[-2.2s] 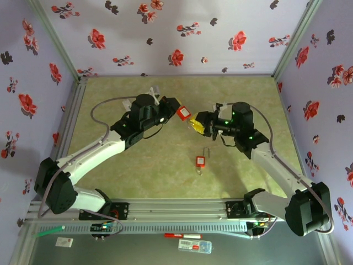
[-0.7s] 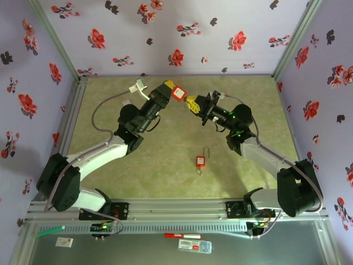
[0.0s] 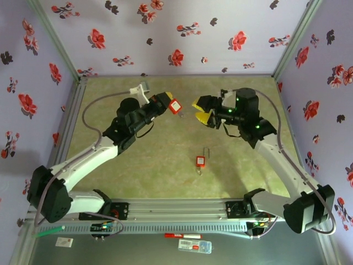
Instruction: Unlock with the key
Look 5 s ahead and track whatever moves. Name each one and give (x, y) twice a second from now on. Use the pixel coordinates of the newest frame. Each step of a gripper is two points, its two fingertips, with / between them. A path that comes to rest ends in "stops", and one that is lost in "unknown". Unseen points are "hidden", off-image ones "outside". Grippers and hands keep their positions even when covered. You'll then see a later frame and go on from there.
red padlock: (172, 103) (169, 104) (169, 107) (170, 108) (170, 108) (171, 109) (171, 110) (175, 113) (176, 121) (172, 134) (164, 151)
key with ring: (181, 114) (178, 117) hidden hidden hidden hidden hidden (189, 127) (184, 134) (175, 146) (163, 163)
robot's left gripper: (170, 94)/(171, 94) (167, 96)/(168, 95) (168, 100)/(169, 99) (169, 100)/(169, 100) (170, 101)/(171, 100) (171, 101)/(172, 100) (172, 103)/(172, 103) (174, 104)/(175, 103) (174, 105)/(175, 105) (170, 124)/(171, 124) (163, 143)/(164, 143)
robot's right gripper: (193, 105)/(196, 114) (187, 126)/(195, 126) (177, 129)/(184, 126) (176, 126)/(183, 123) (176, 126)/(181, 124) (179, 124)/(179, 124) (177, 127)/(178, 127) (180, 121)/(185, 122) (180, 122)/(188, 123) (190, 120)/(203, 122) (193, 127)/(206, 129)

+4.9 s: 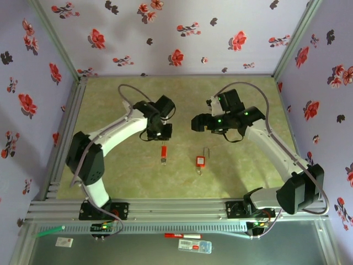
red padlock: (164, 149) (164, 161) (168, 163) (169, 164) (168, 165) (167, 164) (166, 163) (165, 161) (162, 164) (159, 165) (154, 164)
key with ring: (164, 161) (161, 172) (164, 174) (163, 174) (163, 174) (163, 174) (162, 173) (158, 170) (158, 174) (154, 176) (147, 172)
robot's left gripper: (165, 139)/(166, 139) (166, 152)/(167, 152) (170, 152)/(184, 156) (159, 145)/(179, 143) (157, 163)/(176, 164) (159, 167)/(170, 169) (162, 169)/(166, 170) (158, 163)/(161, 165) (159, 172)/(162, 173) (155, 174)/(159, 175) (146, 168)/(149, 170)
robot's right gripper: (193, 127)/(206, 129) (198, 128)/(211, 130) (203, 128)/(217, 130) (203, 128)/(217, 130) (201, 129)/(214, 132) (201, 129)/(214, 132) (199, 128)/(211, 132) (196, 126)/(207, 133) (200, 124)/(211, 131) (202, 122)/(213, 129) (202, 122)/(214, 128)

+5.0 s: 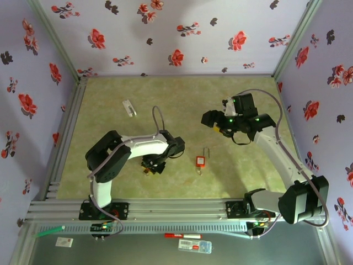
red padlock: (154, 164) (160, 161) (165, 155) (170, 150) (171, 150) (173, 154) (169, 158) (164, 163) (160, 166) stops
key with ring: (147, 172) (156, 172) (159, 166) hidden hidden hidden hidden hidden (155, 176) (155, 172) (155, 173)
robot's left gripper: (146, 168)/(149, 170) (154, 167)/(158, 169) (160, 157)/(164, 160) (162, 154)/(165, 156) (161, 153)/(164, 156) (165, 156)/(168, 159) (157, 162)/(160, 165) (156, 170)/(160, 172) (157, 172)/(160, 173) (153, 165)/(165, 173) (146, 161)/(162, 163)
robot's right gripper: (202, 122)/(214, 128) (204, 120)/(215, 128) (188, 127)/(192, 136) (176, 134)/(178, 139) (175, 139)/(175, 139) (181, 142)/(181, 142) (189, 131)/(194, 141) (196, 131)/(203, 142) (197, 130)/(204, 141) stops

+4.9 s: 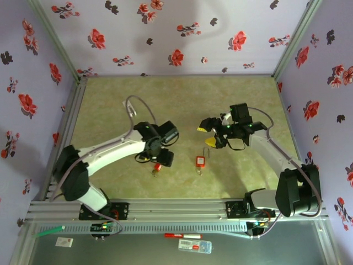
red padlock: (160, 163) (160, 164) (160, 165) (163, 158) (166, 151) (168, 146) (167, 144) (167, 143) (171, 144) (176, 144) (180, 143)
key with ring: (155, 173) (156, 173) (157, 176) hidden hidden hidden hidden hidden hidden hidden (173, 157)
robot's left gripper: (150, 158)/(167, 162) (150, 163)/(162, 164) (157, 166)/(164, 168) (156, 165)/(159, 167) (159, 149)/(162, 152) (161, 144)/(164, 147) (160, 141)/(163, 145) (157, 140)/(160, 143) (160, 143)/(163, 146) (172, 147)/(175, 150) (176, 150)/(179, 152)
robot's right gripper: (199, 129)/(206, 140) (199, 130)/(206, 141) (200, 130)/(207, 141) (200, 131)/(206, 142) (186, 133)/(189, 140) (176, 127)/(177, 131) (174, 128)/(174, 129) (174, 126)/(174, 129) (175, 129)/(178, 135) (187, 131)/(190, 136) (187, 134)/(190, 137)

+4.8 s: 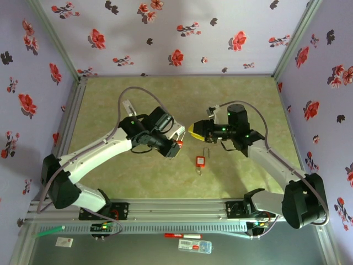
red padlock: (179, 143) (181, 143) (183, 142) (184, 142) (187, 144) (189, 148) (188, 148) (182, 149) (172, 154) stops
key with ring: (172, 157) (174, 157) (175, 156) (177, 155) (181, 157) (183, 161) (182, 161) (174, 160) (161, 162) hidden hidden
robot's left gripper: (174, 149)/(177, 151) (176, 150)/(179, 152) (176, 150)/(179, 152) (181, 149)/(184, 150) (183, 152)/(186, 153) (186, 155)/(189, 157) (187, 160)/(190, 161) (177, 154)/(180, 156) (160, 158)/(164, 160) (162, 161)/(165, 164) (155, 164)/(166, 171)
robot's right gripper: (189, 130)/(192, 134) (186, 133)/(188, 135) (185, 134)/(186, 136) (183, 137)/(184, 138) (187, 137)/(187, 137) (190, 139)/(190, 139) (190, 138)/(190, 138) (187, 138)/(187, 138) (175, 146)/(175, 146) (177, 151)/(177, 151) (181, 149)/(181, 149)

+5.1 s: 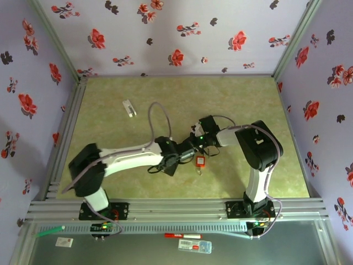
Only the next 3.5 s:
robot's left gripper: (155, 161)/(168, 167) (146, 147)/(163, 147) (144, 146)/(161, 143) (106, 121)/(127, 114) (80, 131)/(101, 123) (96, 134)/(115, 131) (99, 123)/(117, 121) (99, 123)/(117, 122)
robot's right gripper: (181, 149)/(181, 149) (182, 149)/(182, 149) (182, 149)/(187, 151) (204, 112)/(217, 114) (245, 109)/(265, 115) (250, 127)/(269, 134) (244, 122)/(262, 128) (244, 121)/(262, 127)

